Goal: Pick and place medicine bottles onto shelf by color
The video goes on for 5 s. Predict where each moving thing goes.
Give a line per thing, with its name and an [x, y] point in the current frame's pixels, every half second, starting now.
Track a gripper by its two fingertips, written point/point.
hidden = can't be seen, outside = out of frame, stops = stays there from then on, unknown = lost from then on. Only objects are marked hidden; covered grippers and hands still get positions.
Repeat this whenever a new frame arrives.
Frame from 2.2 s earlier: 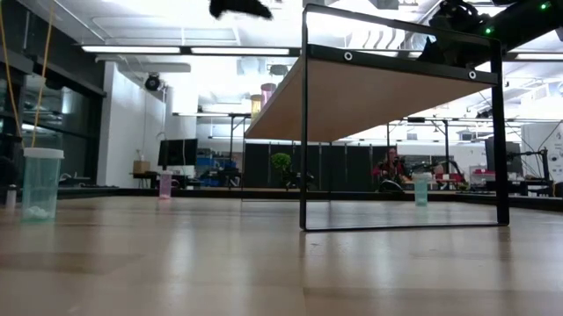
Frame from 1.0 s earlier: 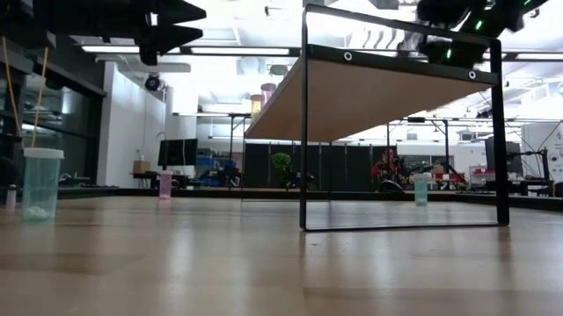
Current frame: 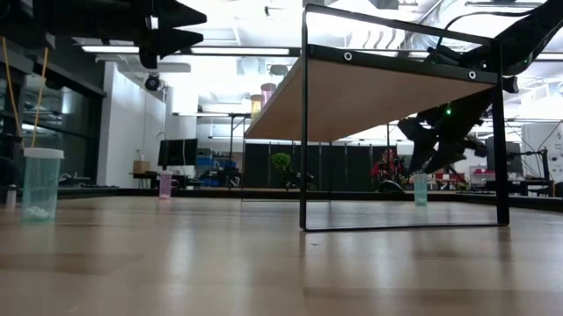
robot's right gripper: [411, 170]/[424, 173] [411, 171]/[424, 174] [408, 178]/[421, 180] [414, 181]/[422, 182] [403, 140]/[410, 142] [350, 67]/[353, 72] [305, 61]/[309, 65] [295, 74]/[300, 78] [295, 76]/[300, 80] stops

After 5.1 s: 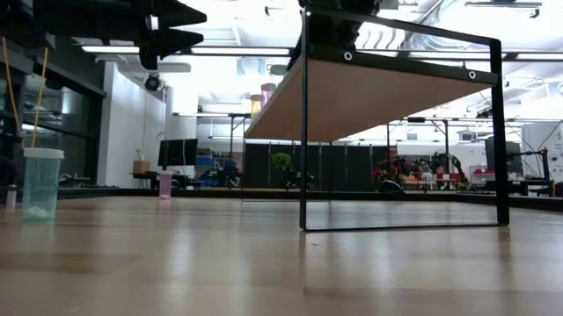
pink medicine bottle: [165, 184] [165, 184] [165, 184] [165, 184] [165, 184] [165, 184] [165, 184] [166, 184] [172, 179] [201, 139] [247, 47]
robot's left gripper: [204, 36]/[207, 19] [204, 37]/[207, 20] [204, 39]/[207, 22] [204, 39]/[207, 22] [161, 125]/[177, 124] [161, 156]/[176, 157] [162, 171]/[178, 172] [162, 174]/[177, 175] [166, 175]/[176, 175] [195, 131]/[204, 129] [237, 27]/[243, 21]
robot's right gripper: [290, 72]/[300, 80] [307, 32]/[313, 43] [368, 33]/[370, 45] outside/[376, 6] stops

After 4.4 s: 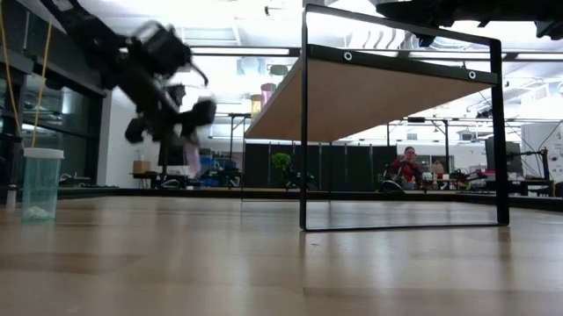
pink medicine bottle: [192, 157] [238, 65] [279, 30] hidden hidden hidden hidden hidden hidden hidden hidden
robot's left gripper: [189, 150]/[198, 148] [226, 43]/[232, 38] [289, 22]/[296, 18] [318, 56]/[326, 54] [310, 78]/[317, 76] [309, 81]/[315, 79] [307, 84]/[313, 81] [307, 83]/[314, 80] [307, 83]/[315, 80] [308, 72]/[319, 67] outside

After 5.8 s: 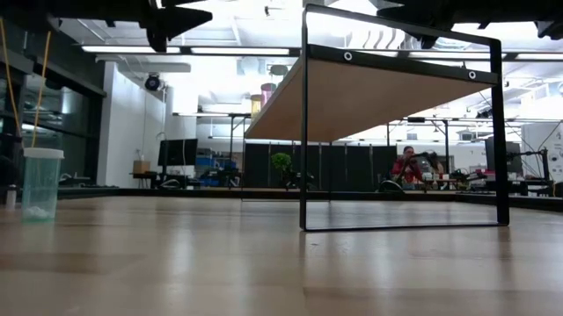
teal medicine bottle: [41, 184] [41, 184] [41, 184] [41, 184] [41, 184] [43, 184] [47, 183] [130, 102] [214, 21] [242, 75] [250, 80]
robot's left gripper: [212, 15]/outside [213, 63]/[211, 49] [104, 116]/[58, 101] [88, 135]/[43, 126] [80, 156]/[37, 151] [73, 173]/[29, 173] [63, 174]/[37, 174] [66, 165]/[44, 164] [204, 0]/outside [243, 69]/[240, 68] [250, 73]/[247, 73]

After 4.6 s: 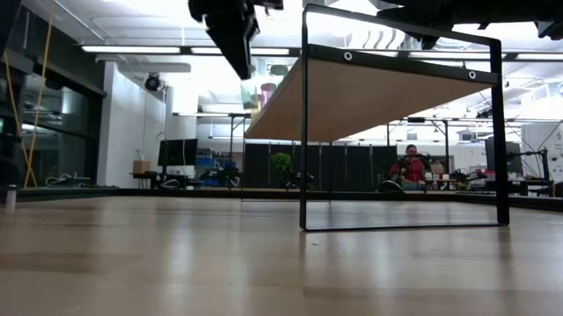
teal medicine bottle: [248, 86] [251, 78] [260, 85] [271, 81] [269, 82] [274, 80] [274, 81] [271, 83] stops
robot's left gripper: [247, 79]/[245, 79] [250, 72]/[247, 72] [259, 78]/[257, 78] [266, 76]/[264, 75] stops

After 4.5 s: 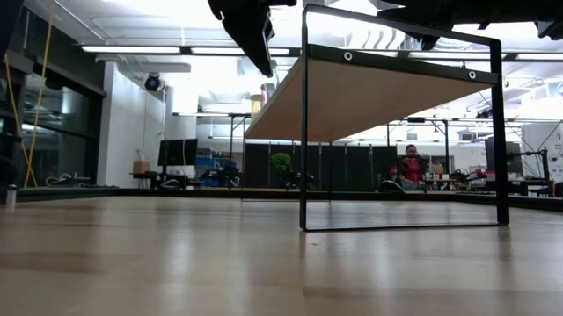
robot's left gripper: [269, 77]/[267, 75] [270, 77]/[267, 75] [260, 81]/[257, 81] [245, 74]/[247, 74] [238, 23]/[242, 12] outside outside [219, 2]/outside [219, 3]/outside [219, 4]/outside [219, 5]/outside
robot's right gripper: outside/[375, 15] outside/[375, 15] outside/[375, 16] [376, 3]/[375, 20] [376, 4]/[375, 21] [376, 3]/[375, 20] [376, 5]/[375, 22] outside/[440, 6] outside outside outside

